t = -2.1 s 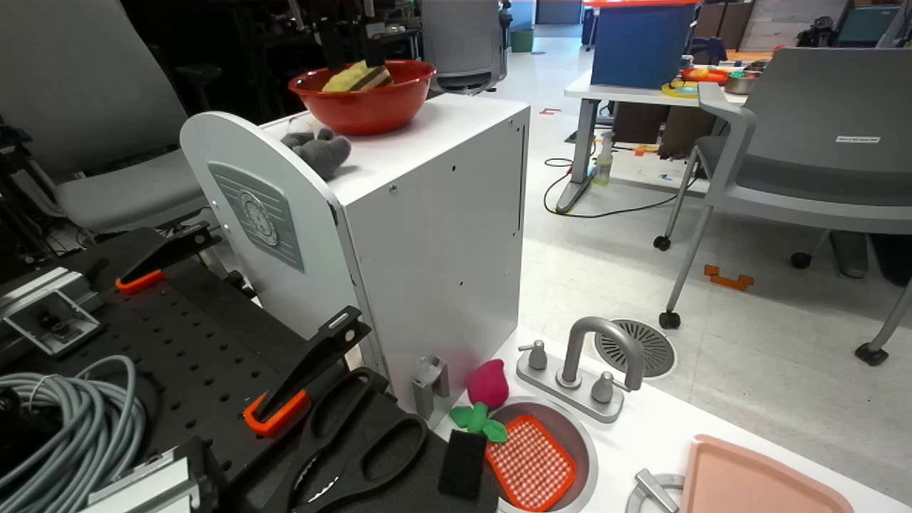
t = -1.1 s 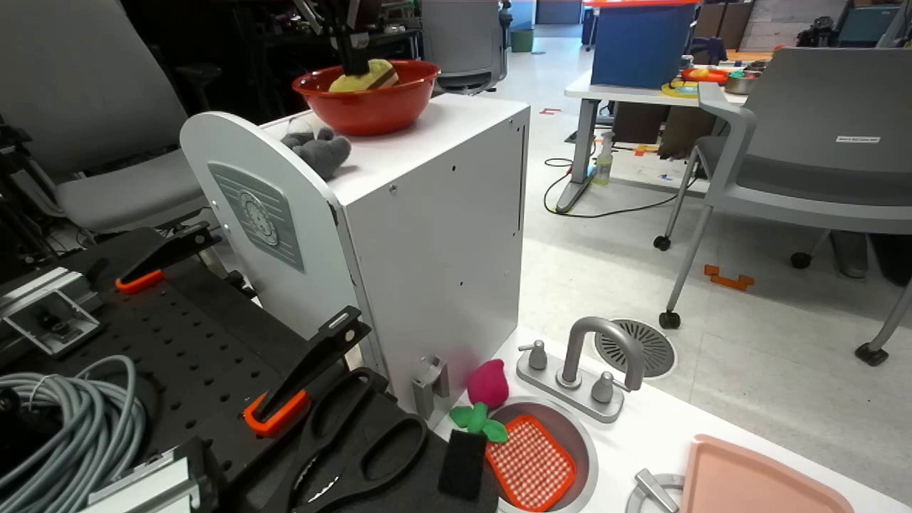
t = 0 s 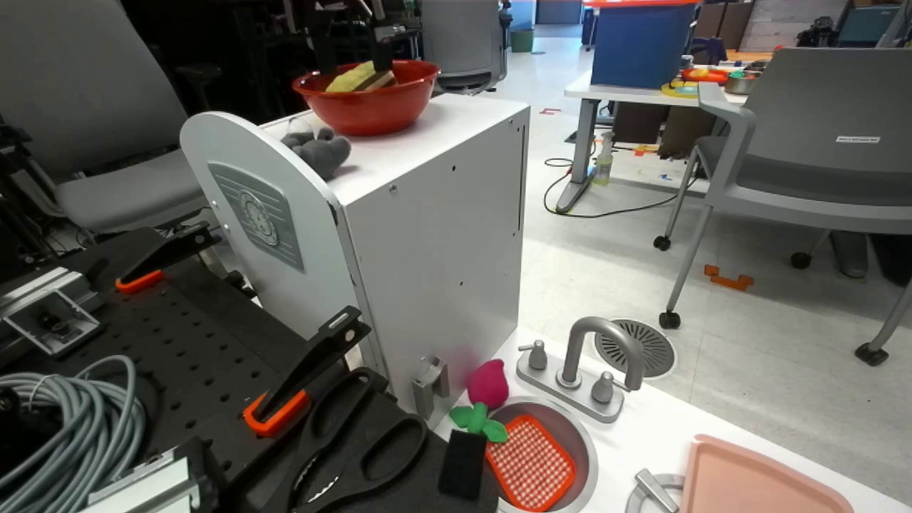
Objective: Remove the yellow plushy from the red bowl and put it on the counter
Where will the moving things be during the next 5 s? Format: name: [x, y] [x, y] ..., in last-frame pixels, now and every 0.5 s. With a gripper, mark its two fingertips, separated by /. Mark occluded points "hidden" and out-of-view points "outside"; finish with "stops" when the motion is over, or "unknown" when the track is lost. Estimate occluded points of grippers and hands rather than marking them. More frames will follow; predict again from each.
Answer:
yellow plushy with brown stripes: [361, 93] [361, 93] [367, 91] [370, 90] [374, 84] [382, 69] [386, 58] [384, 52] [380, 51] [375, 40] [366, 12]
black robot gripper: [383, 71]/[328, 76] [383, 81]/[330, 83] [373, 90]/[344, 87] [367, 91]/[353, 86] [369, 85]/[357, 80] [376, 73]/[367, 67] [378, 63]/[371, 57] [374, 58]/[369, 52] [369, 56]/[365, 50] [366, 56]/[362, 48] outside

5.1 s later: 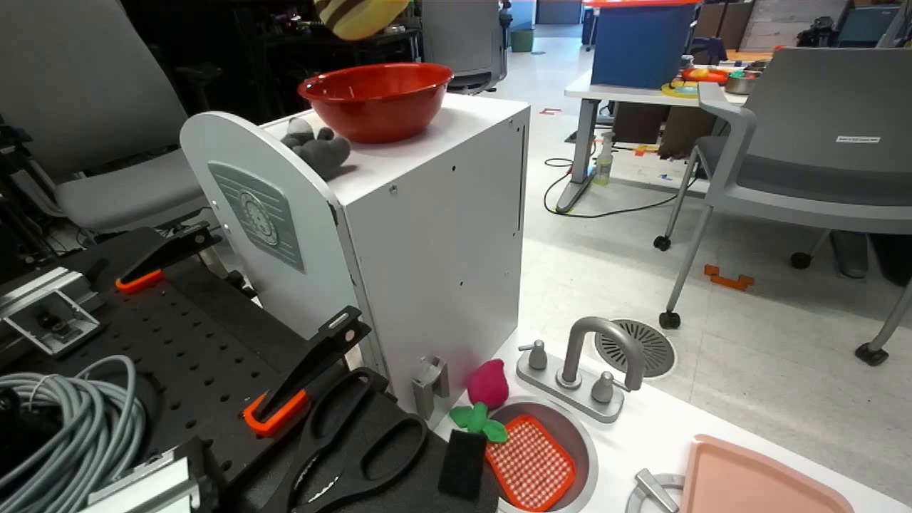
yellow plushy with brown stripes: [363, 4] [344, 6] [344, 26] [353, 38] [396, 32] [433, 48] [455, 75] [566, 252] [709, 467] [760, 489] [761, 490]
pink tray: [761, 492] [761, 492] [761, 492] [761, 492] [761, 492] [761, 492] [761, 492] [766, 494] [775, 498] [784, 504] [784, 504]
black robot gripper: outside outside [323, 23]/[327, 15] [332, 38]/[337, 29] [380, 27]/[381, 20] [420, 44]/[418, 36] [443, 70]/[439, 59] [465, 57]/[448, 54] [475, 36]/[447, 43] [458, 46]/[434, 51] [446, 60]/[423, 63]

